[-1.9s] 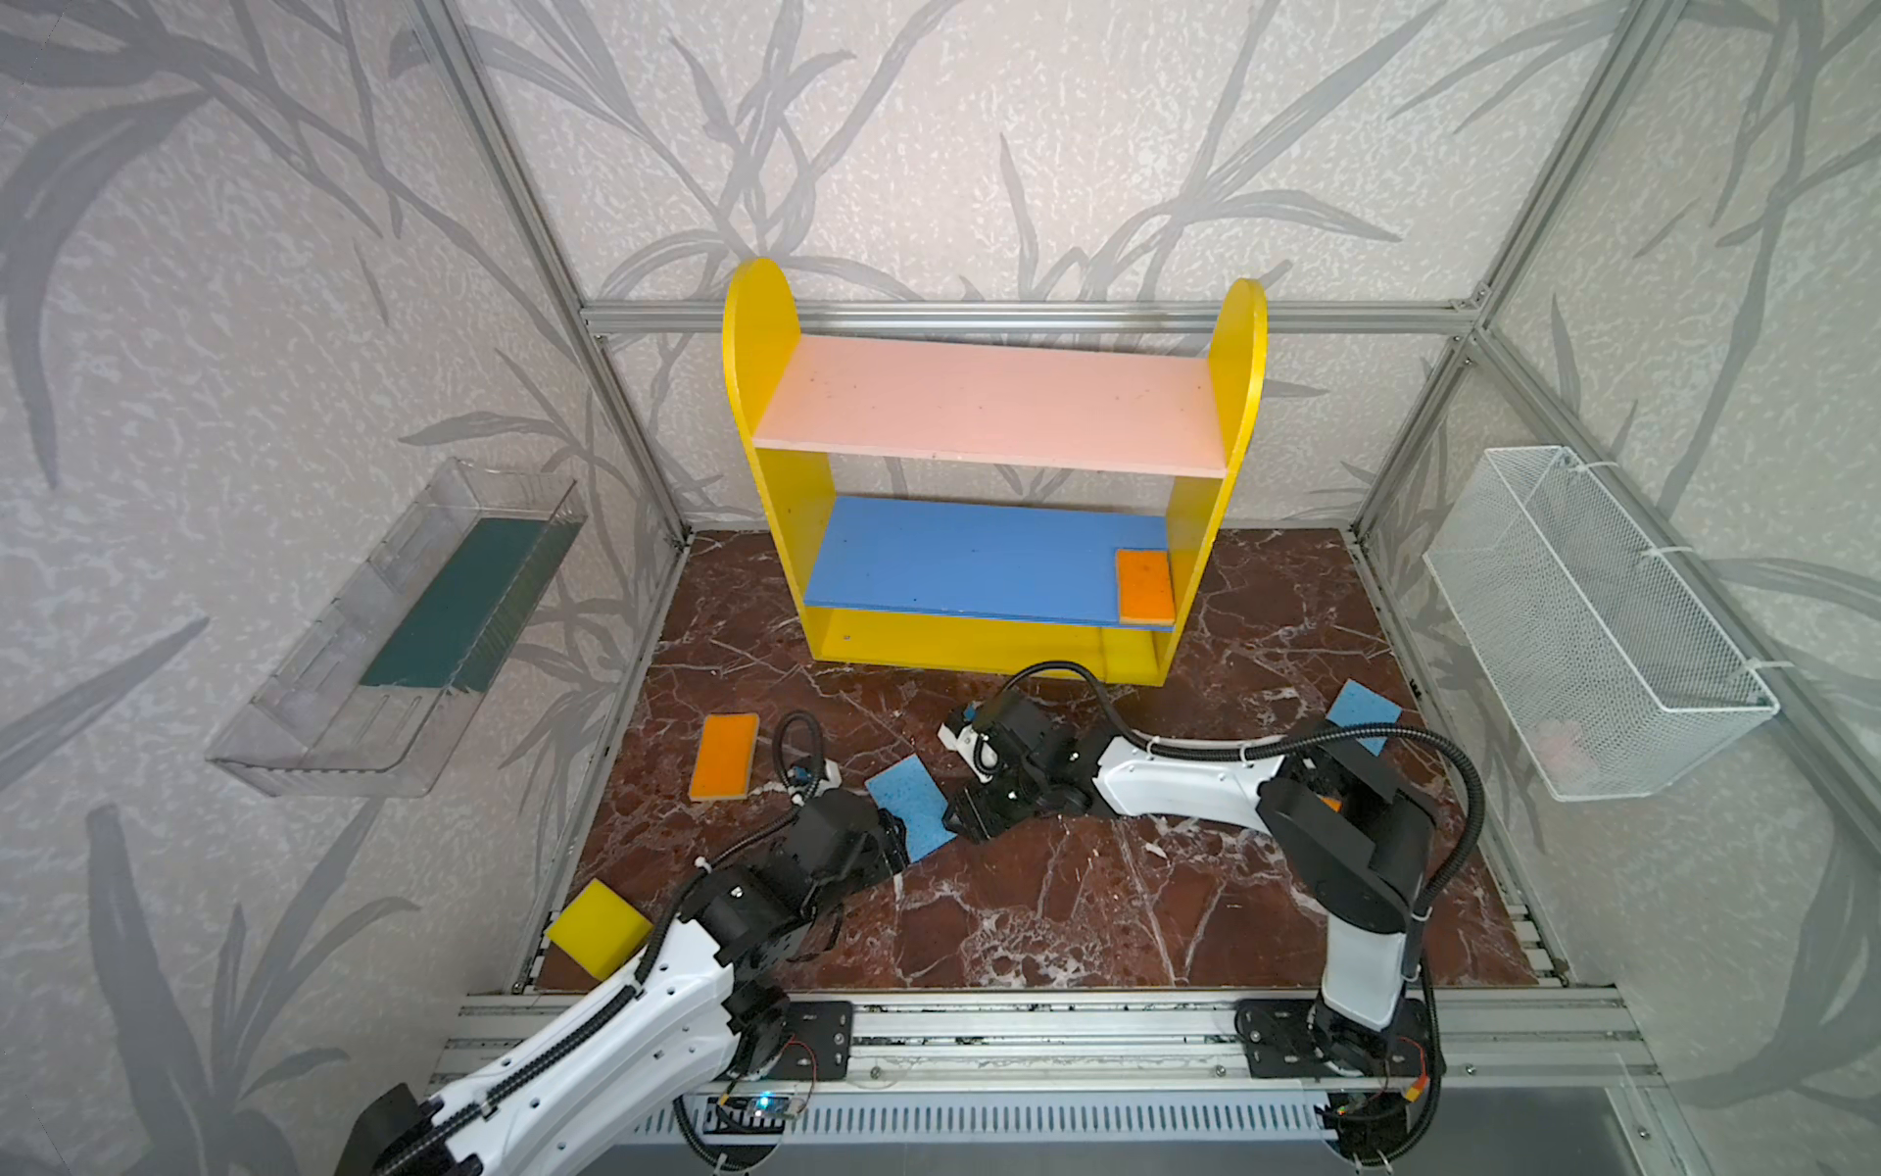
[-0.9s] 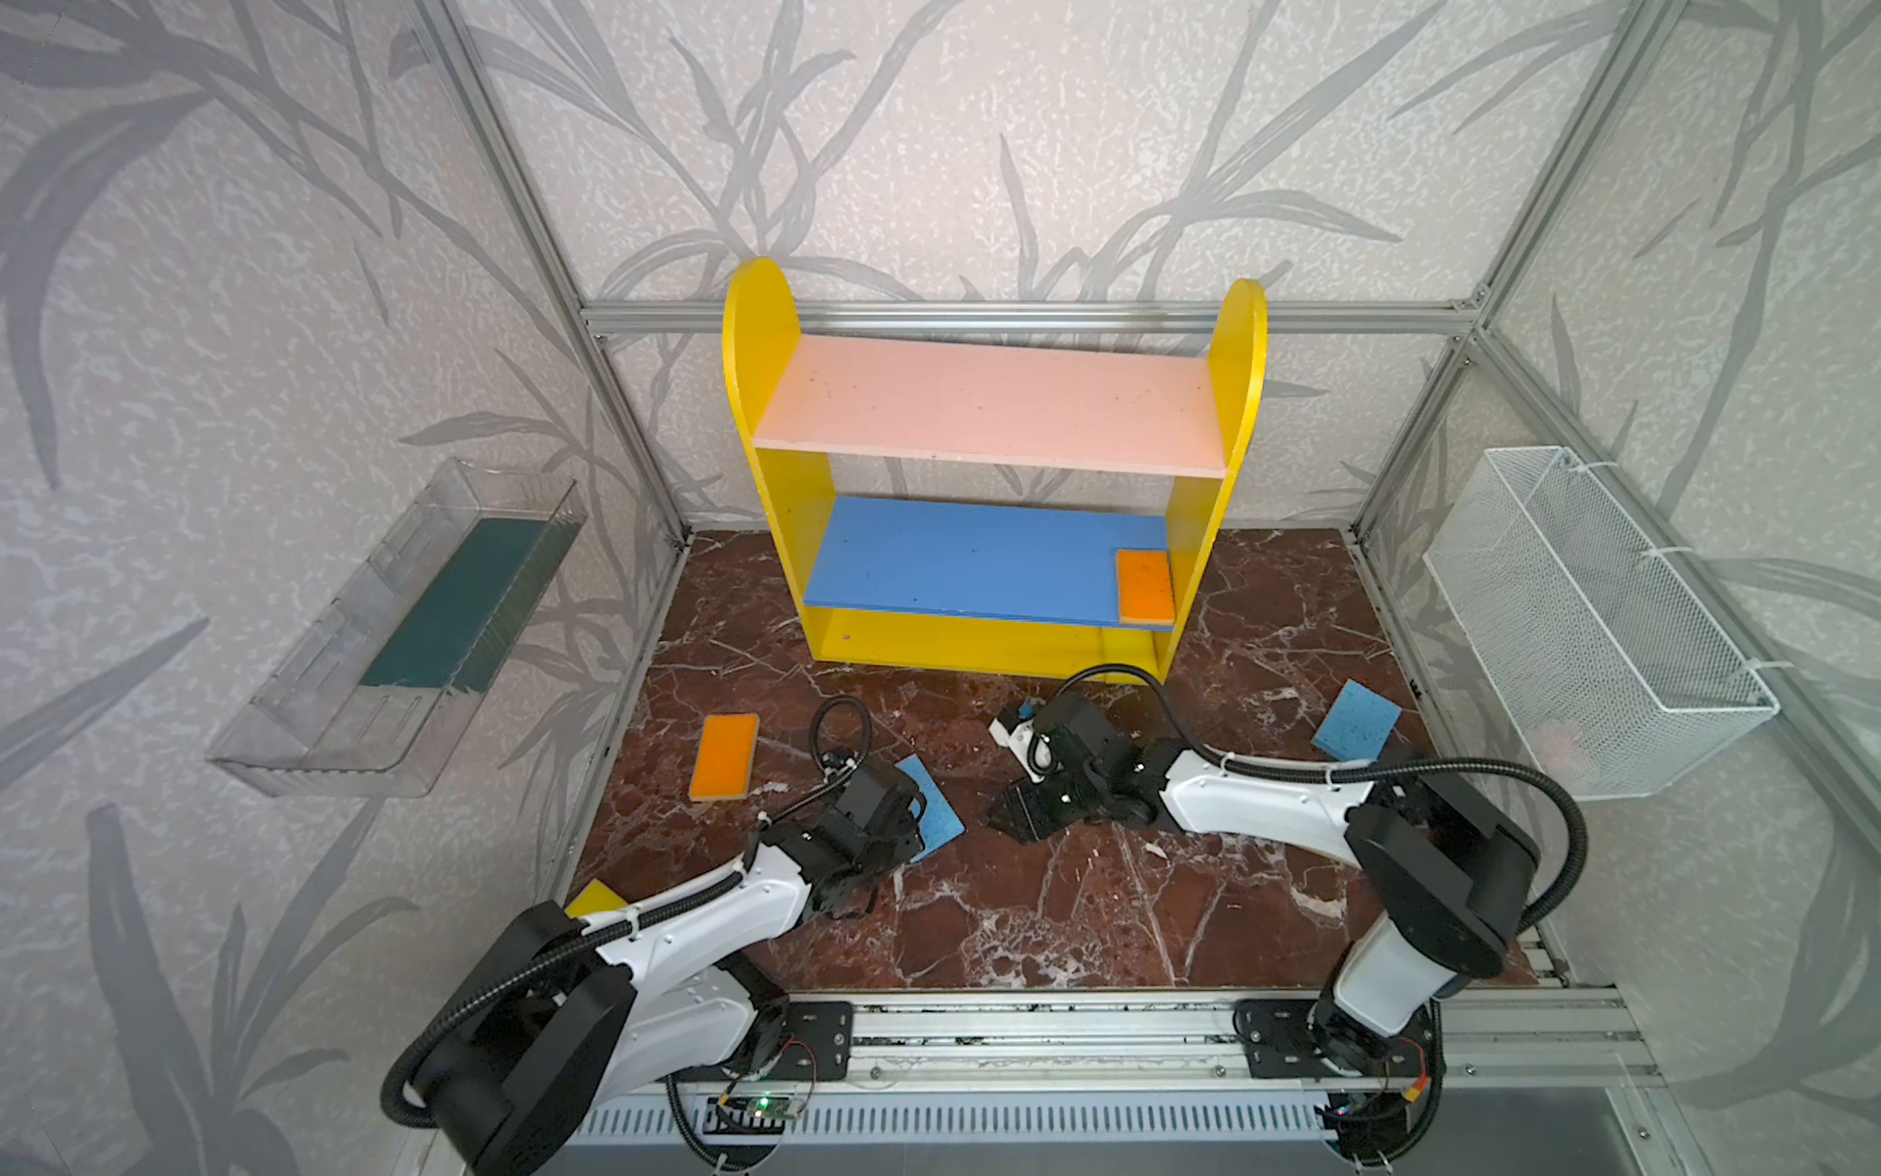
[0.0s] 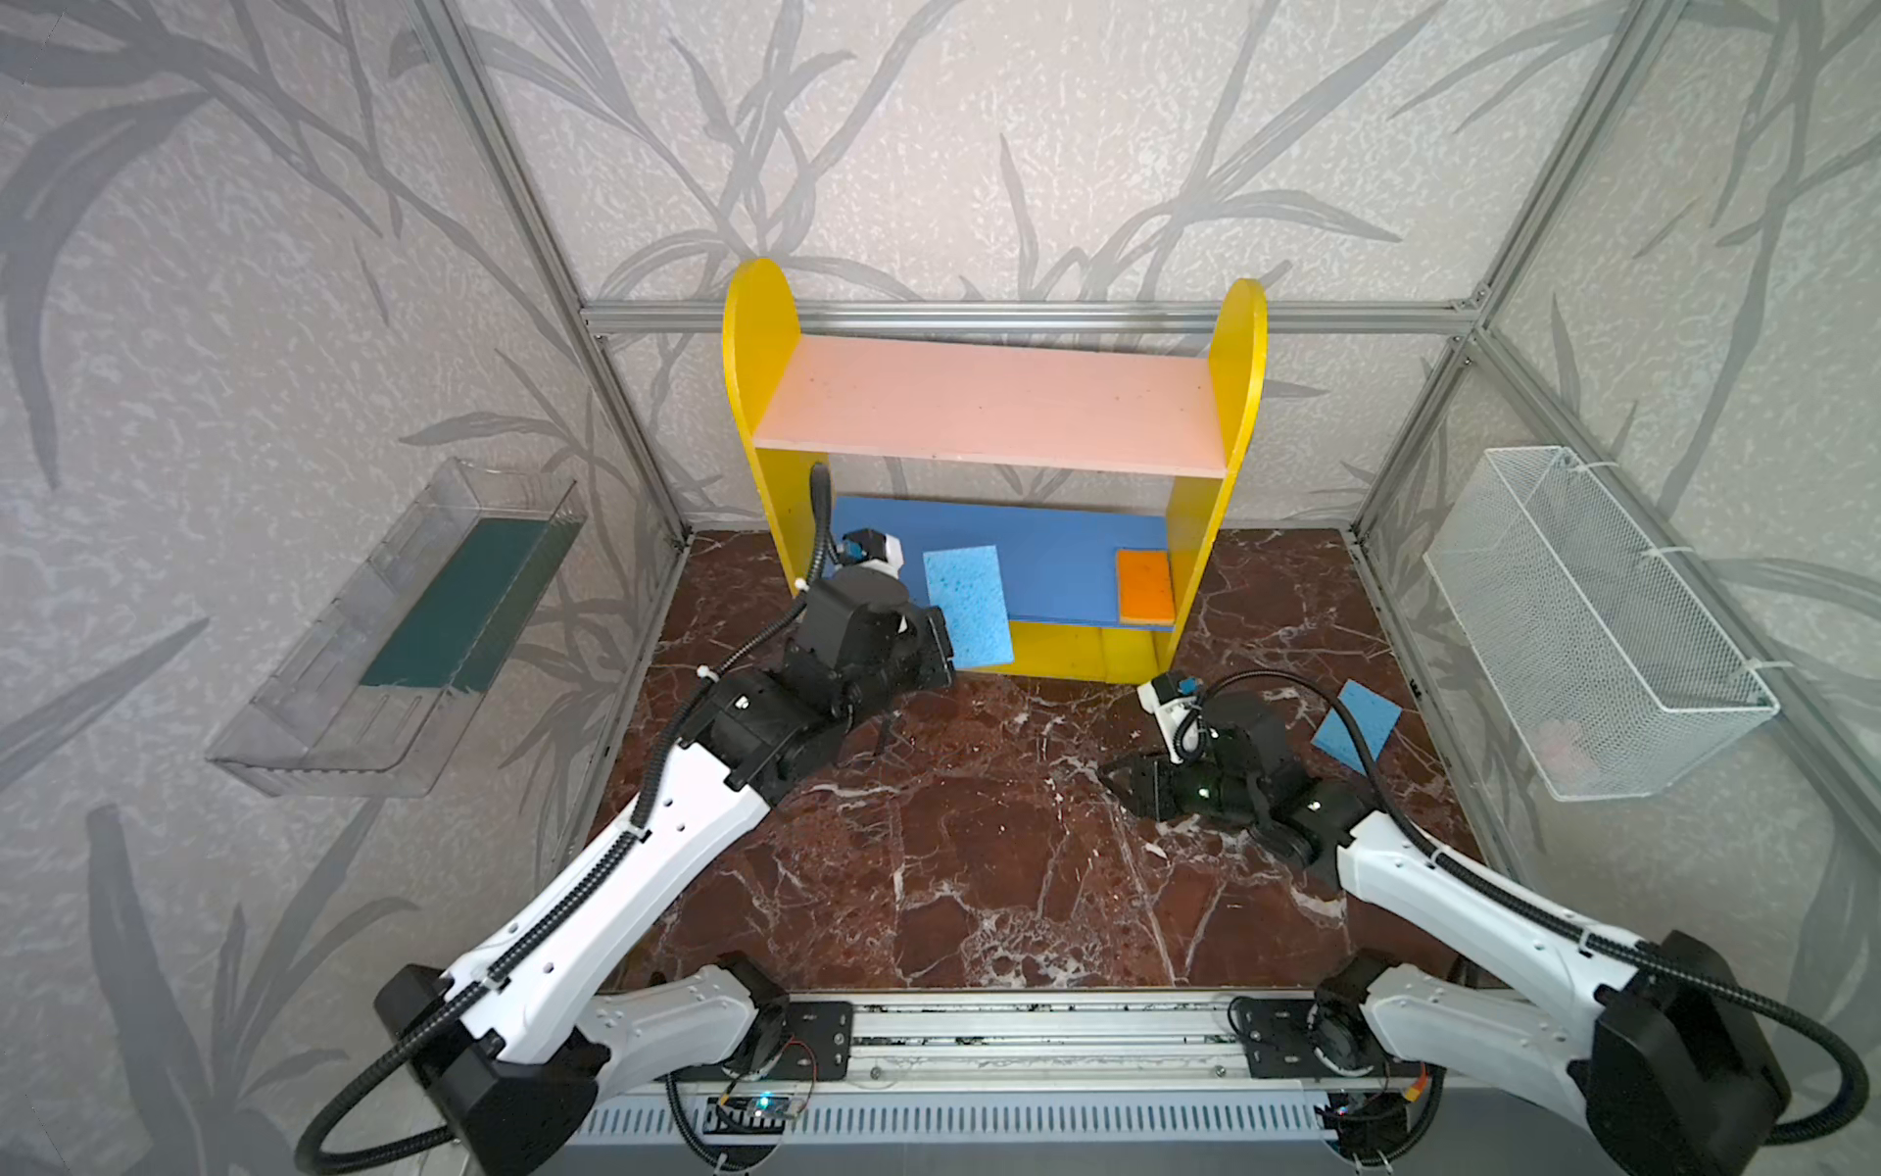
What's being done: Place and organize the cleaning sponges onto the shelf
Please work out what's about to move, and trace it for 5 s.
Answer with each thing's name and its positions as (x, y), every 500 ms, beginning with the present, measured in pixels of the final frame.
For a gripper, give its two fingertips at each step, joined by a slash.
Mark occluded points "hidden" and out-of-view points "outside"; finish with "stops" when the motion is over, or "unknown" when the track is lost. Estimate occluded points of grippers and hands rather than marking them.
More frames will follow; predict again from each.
blue sponge: (967, 606) (1088, 419) (1151, 412) (1172, 411) stops
robot's left gripper: (942, 629)/(943, 629) (1057, 422)/(1059, 422) (1125, 429)/(1126, 429) (1142, 407)/(1144, 407) (1142, 409)/(1161, 406) (1141, 406)/(1166, 401) (1144, 419)/(1174, 416) (1159, 437)/(1192, 436) (1098, 462)/(1157, 462) (1006, 606)/(1063, 610) (1017, 774)/(1066, 781)
robot's right gripper: (1097, 775)/(1121, 769) (1117, 770)/(1143, 768) (1111, 786)/(1135, 785) (1106, 790)/(1130, 790) (1106, 792)/(1130, 791) (1109, 794)/(1132, 793) (1115, 789)/(1139, 787) (1114, 794)/(1138, 792) (1124, 785)/(1156, 782) (1218, 735)/(1256, 753) (1294, 712)/(1325, 733)

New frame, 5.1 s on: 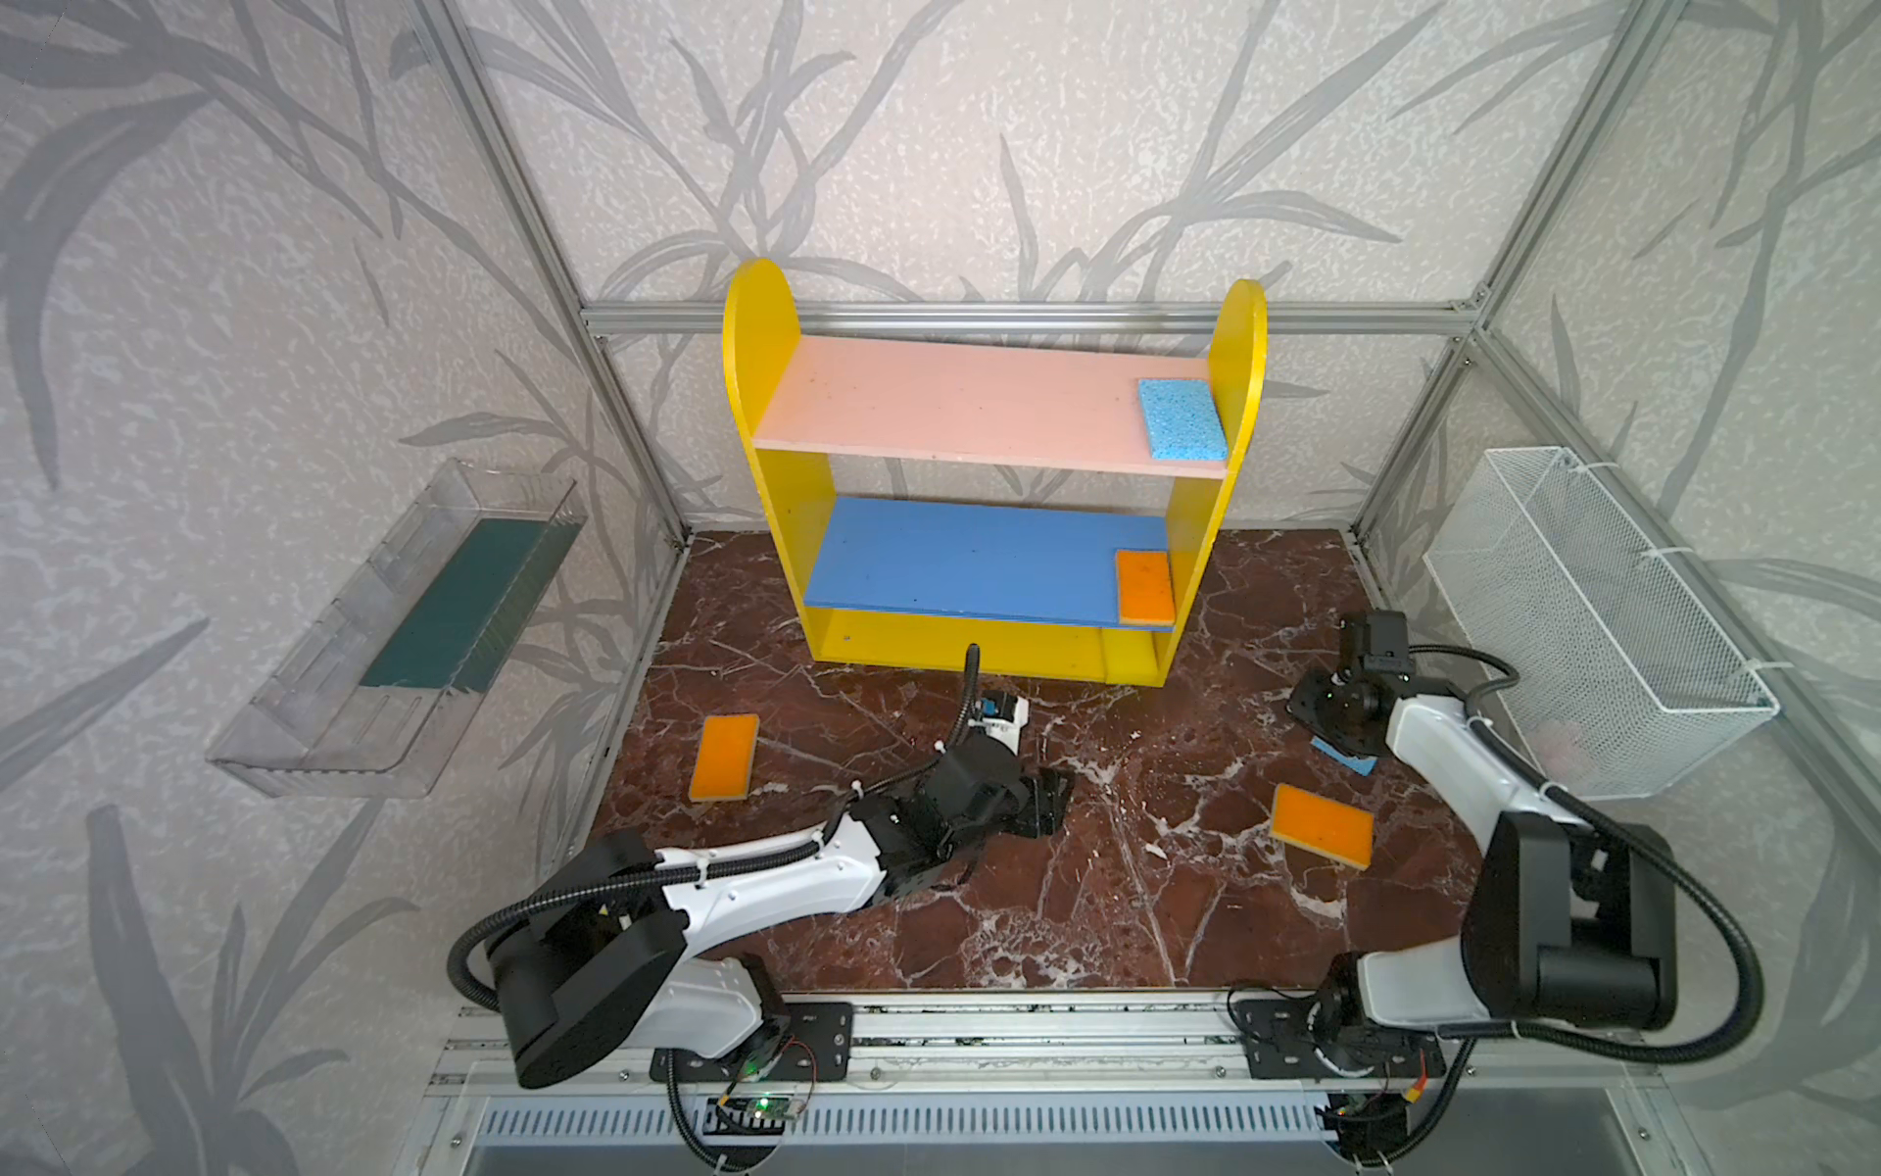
blue sponge: (1355, 732) (1355, 732) (1352, 726) (1305, 744) (1167, 759) (1055, 791) (1055, 791) (1055, 791) (1057, 791) (1064, 776) (1062, 699)
robot's left gripper: (1022, 771)/(1070, 777) (1030, 797)/(1076, 802) (1035, 799)/(1080, 803) (1026, 790)/(1071, 792) (945, 789)/(990, 783) (894, 814)/(939, 802) (934, 826)/(966, 819) (1004, 812)/(1034, 806) (1028, 813)/(1046, 810) (1034, 817)/(1042, 815) (1042, 778)/(1042, 778)
robot's right gripper: (1295, 704)/(1327, 725) (1307, 706)/(1343, 724) (1322, 723)/(1326, 725) (1283, 731)/(1287, 732) (1155, 771)/(1158, 772) (1009, 800)/(1041, 796) (1032, 769)/(1064, 766) (1140, 751)/(1183, 761) (1164, 751)/(1212, 764) stops

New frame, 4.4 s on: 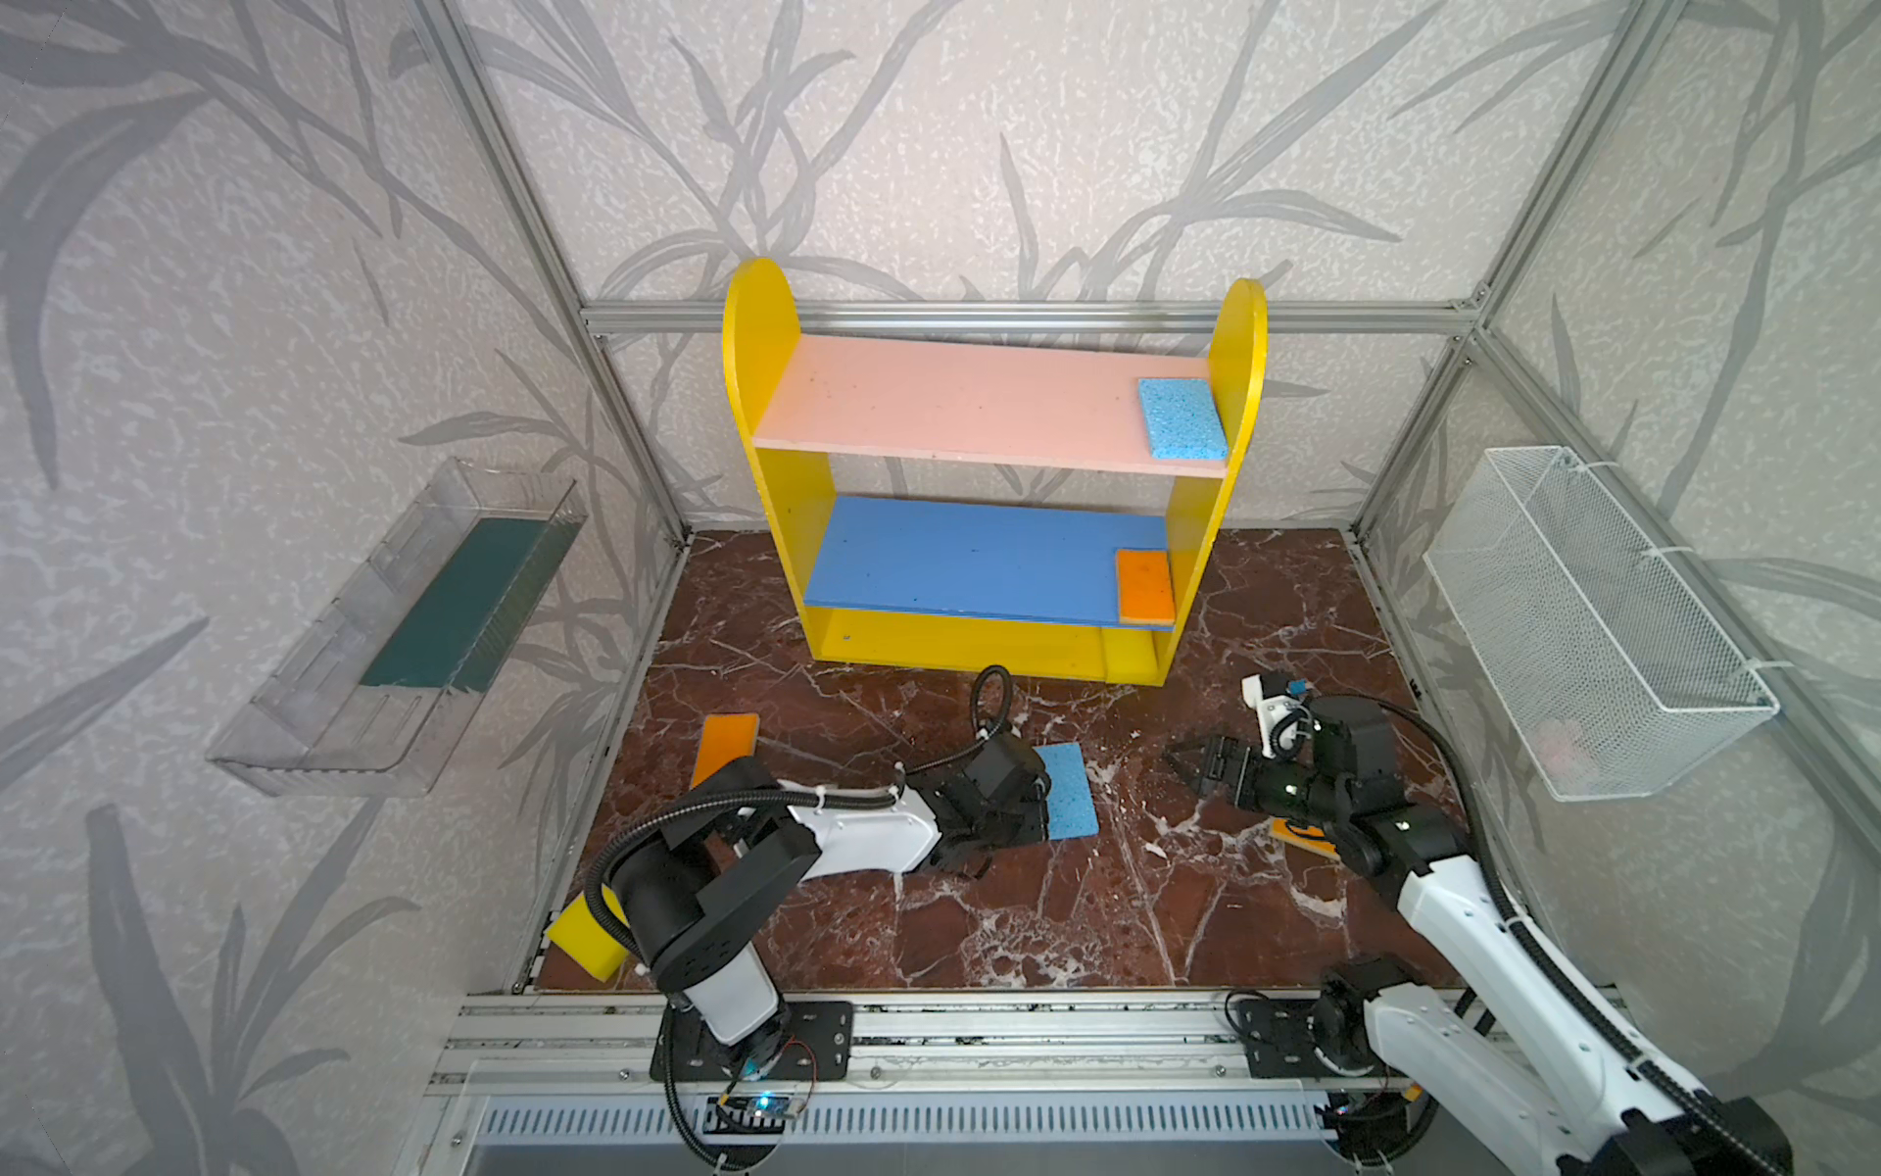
blue sponge: (1064, 791) (1062, 714) (1061, 617) (1099, 475) (1113, 397) stops
robot's left gripper: (1030, 817)/(1043, 816) (1037, 803)/(1037, 803) (1028, 649)/(1030, 650) (1058, 460)/(1060, 461) (1079, 422)/(1080, 423) (1074, 423)/(1075, 423) (1051, 413)/(1078, 414) (1058, 417)/(1086, 417) (1069, 419)/(1093, 418) (1081, 422)/(1083, 422) (1068, 421)/(1070, 421)
robot's right gripper: (1165, 752)/(1213, 765) (1167, 751)/(1214, 764) (1188, 724)/(1236, 739) stops

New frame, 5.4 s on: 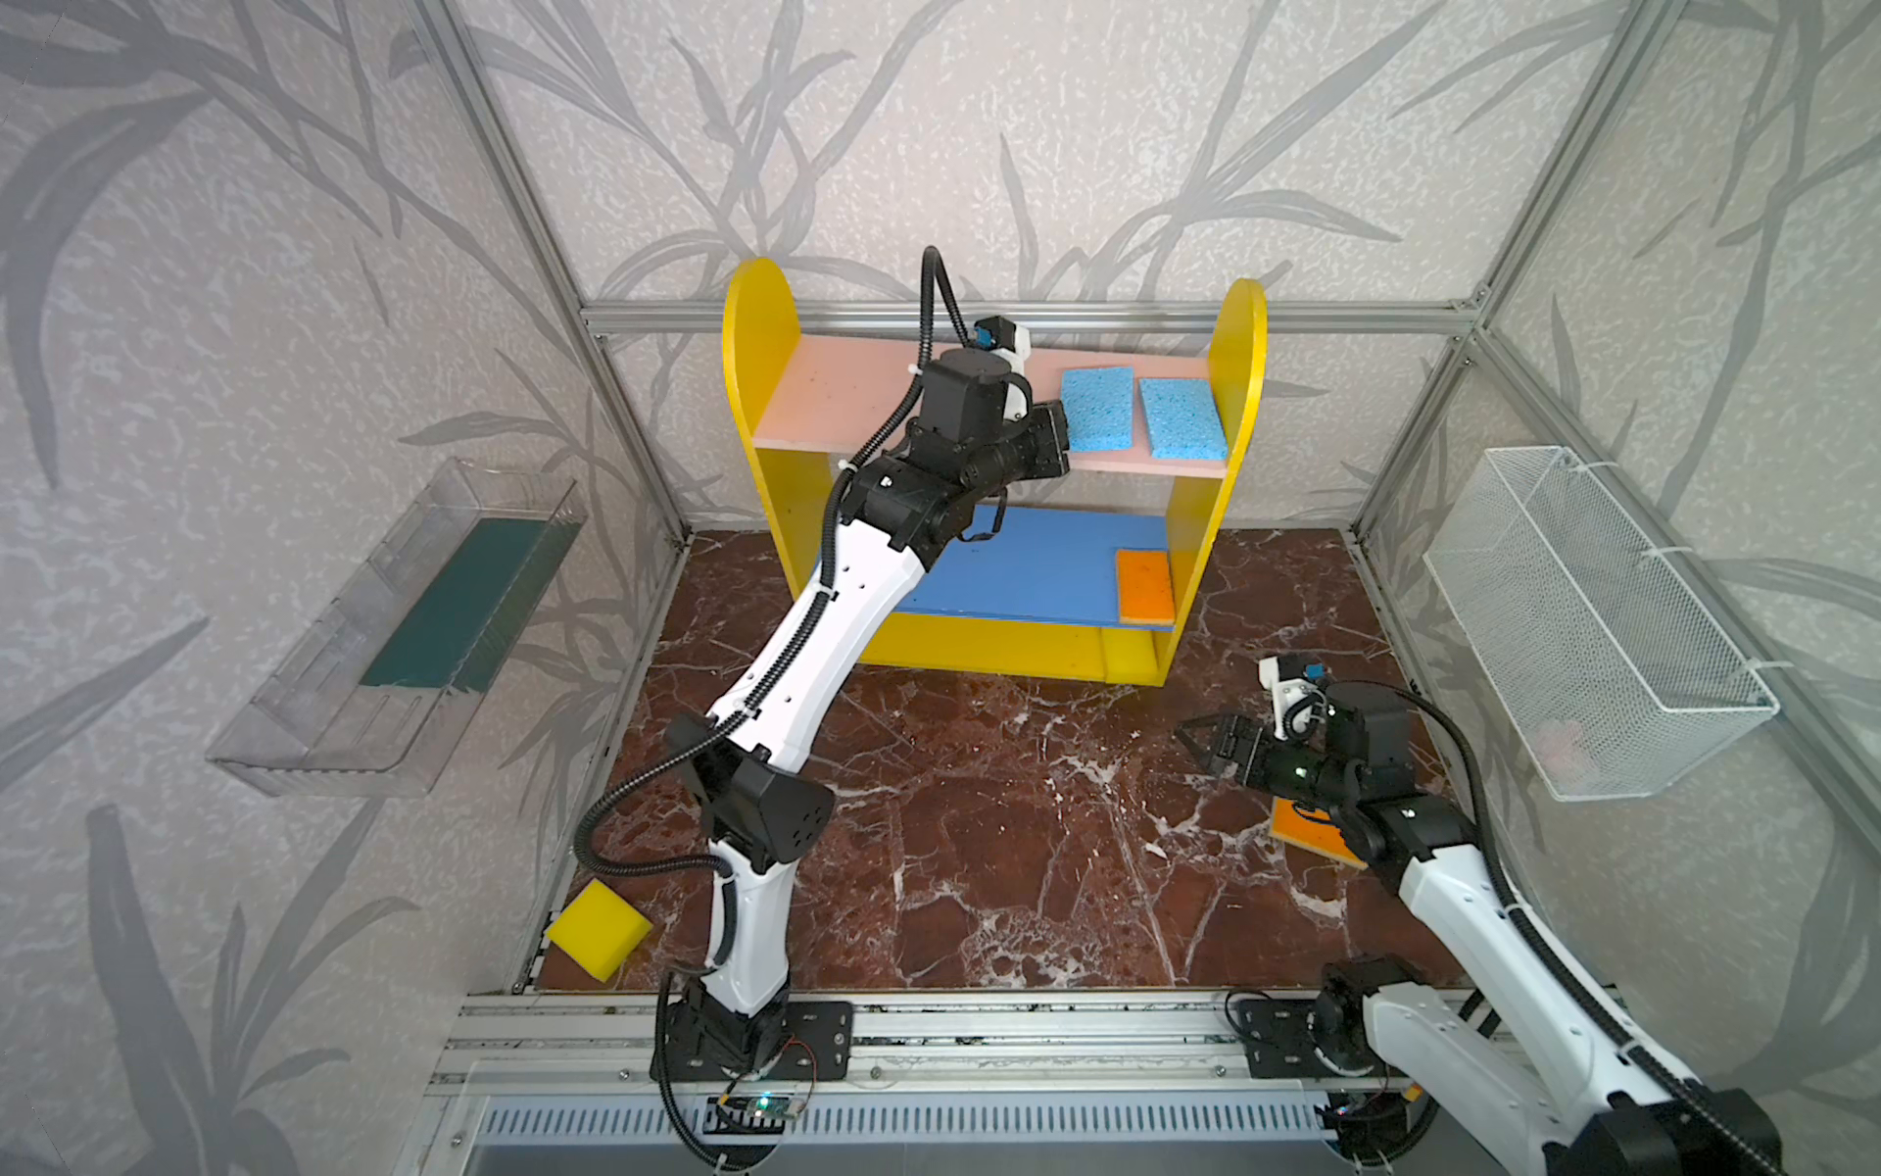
orange sponge: (1323, 826) (1323, 826) (1323, 826) (1323, 826) (1323, 826) (1280, 809) (1221, 784) (1132, 779) (1099, 786) stops
robot's left gripper: (1061, 420)/(1063, 420) (1062, 420)/(1085, 417) (1083, 412)/(1110, 407) (1057, 417)/(1108, 411) (973, 507)/(1040, 503) (954, 664)/(1008, 657) (952, 727)/(1001, 719) (933, 740)/(980, 733) (990, 749)/(992, 749) (1049, 744)/(1050, 744) (1077, 771)/(1078, 771)
robot's right gripper: (1177, 727)/(1224, 743) (1178, 728)/(1224, 743) (1178, 728)/(1225, 744) (1178, 729)/(1226, 744) (1218, 739)/(1276, 770) (1277, 770)/(1348, 817) (1218, 768)/(1286, 803) (1049, 783)/(1114, 783) (1123, 800)/(1126, 801) (1144, 824)/(1147, 825) (1141, 791)/(1143, 792)

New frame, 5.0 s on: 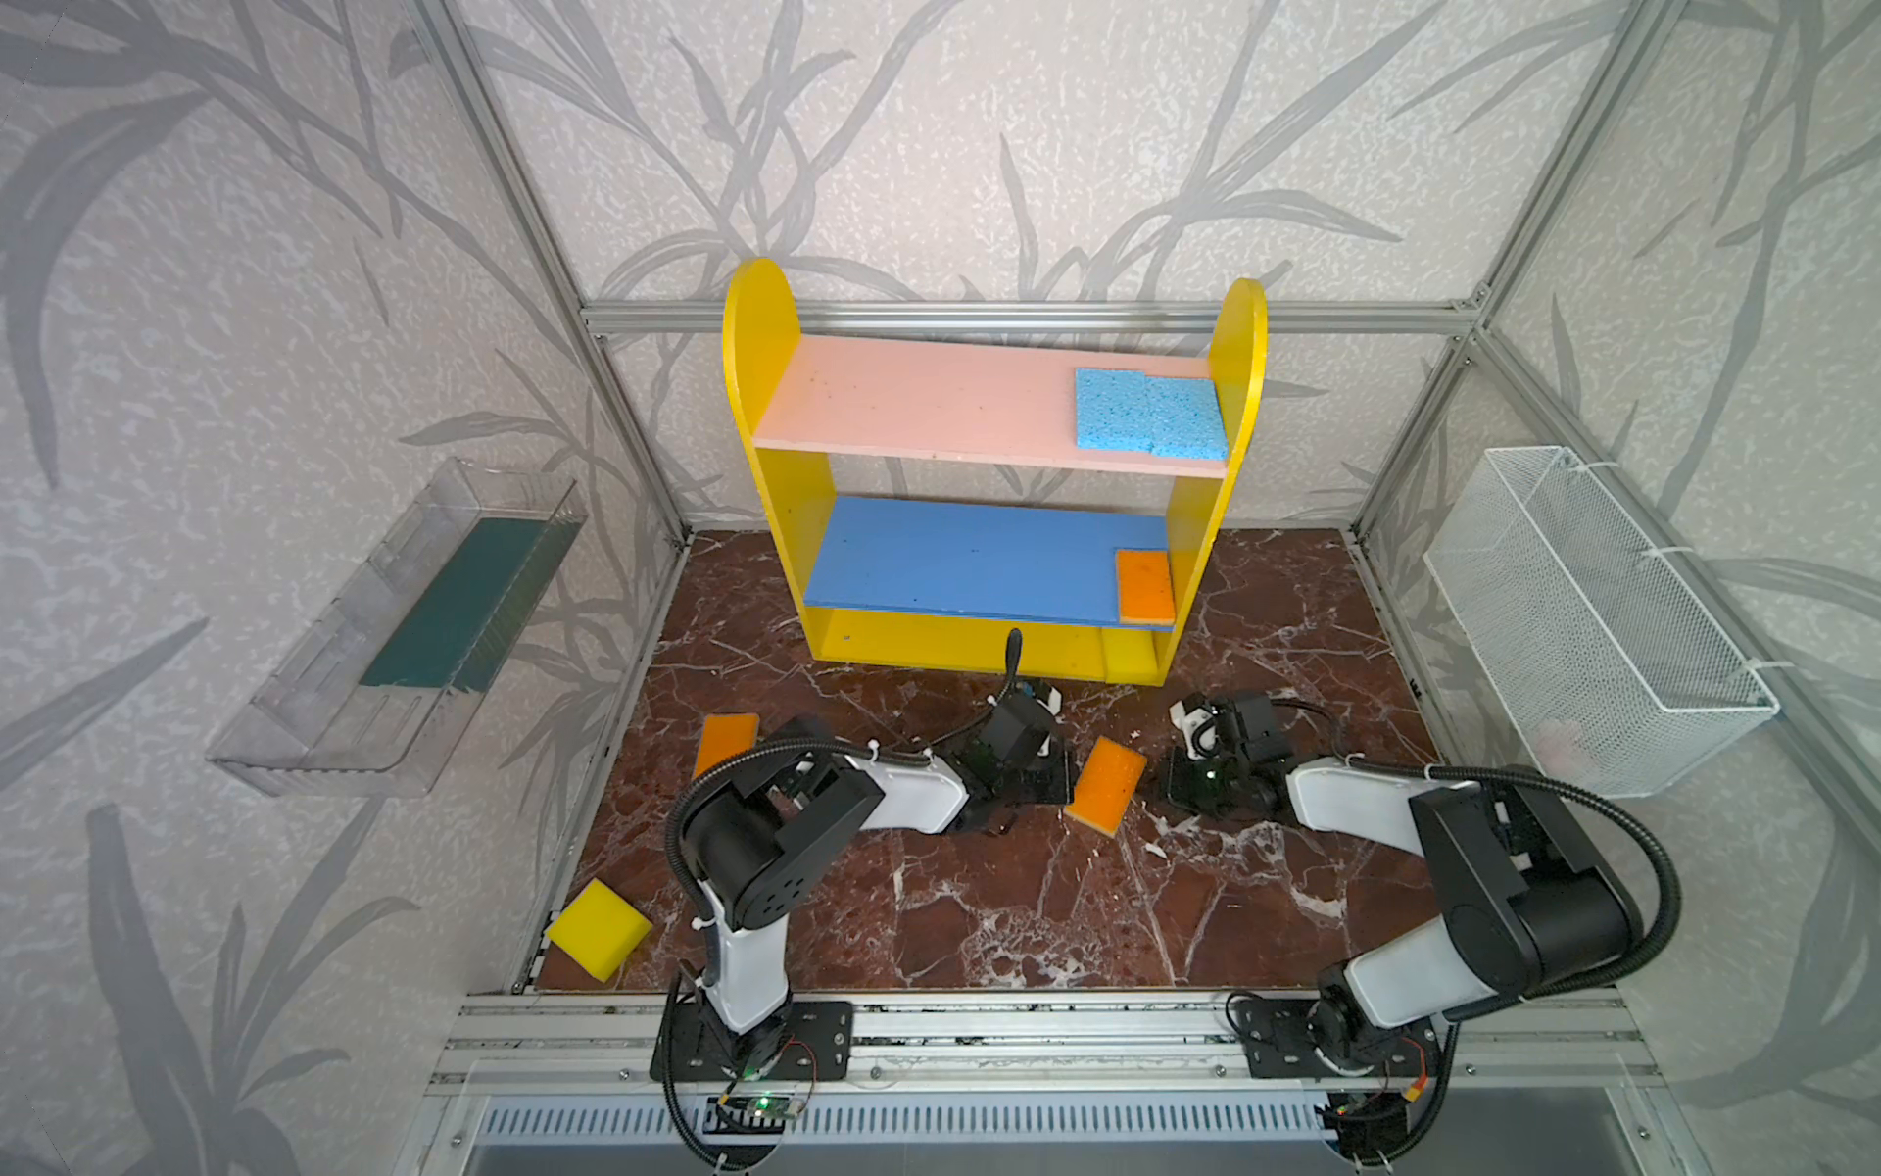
orange sponge: (1108, 785) (1102, 788) (1089, 795) (1058, 803) hidden hidden hidden hidden (1052, 782) hidden (1093, 581)
robot's left gripper: (1077, 774)/(1078, 774) (1058, 780)/(1072, 780) (1025, 773)/(1070, 774) (1017, 793)/(1065, 799) (1021, 805)/(1086, 826) (1029, 812)/(1094, 833) (1028, 819)/(1087, 839) (1030, 825)/(1081, 841) (1026, 771)/(1079, 785) (1035, 649)/(1087, 655) (1056, 615)/(1105, 621)
robot's right gripper: (1139, 788)/(1142, 789) (1129, 770)/(1131, 772) (1106, 784)/(1109, 785) (1094, 799)/(1096, 800) (1105, 789)/(1150, 800) (1146, 787)/(1195, 802) stops

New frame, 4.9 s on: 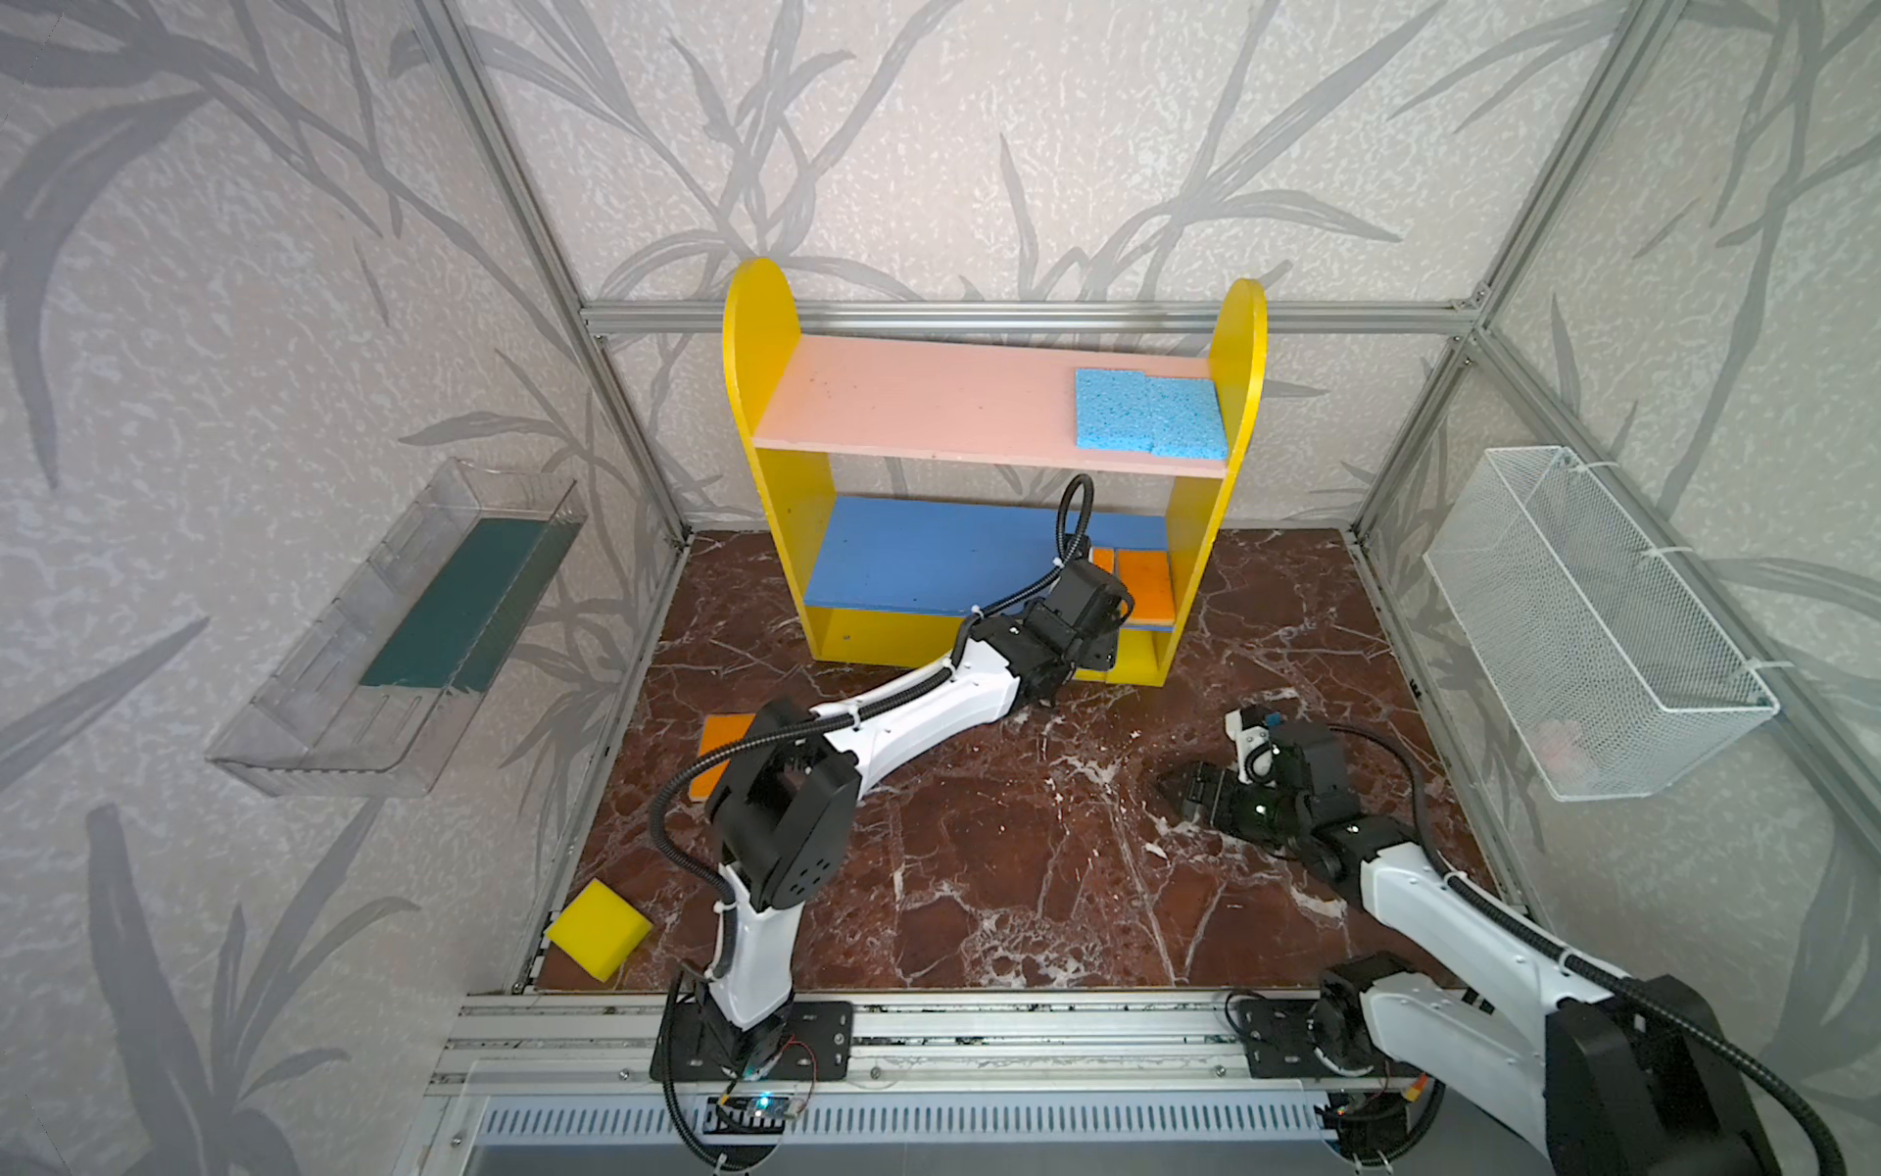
robot's left gripper: (1056, 617)/(1105, 623) (1067, 607)/(1115, 613) (1059, 599)/(1108, 604) (1061, 593)/(1113, 598) (1052, 592)/(1109, 597) (1059, 594)/(1117, 599) (1061, 593)/(1119, 597) (1054, 597)/(1112, 600) (1065, 599)/(1122, 600) (1050, 611)/(1111, 611) (1008, 636)/(1070, 636)

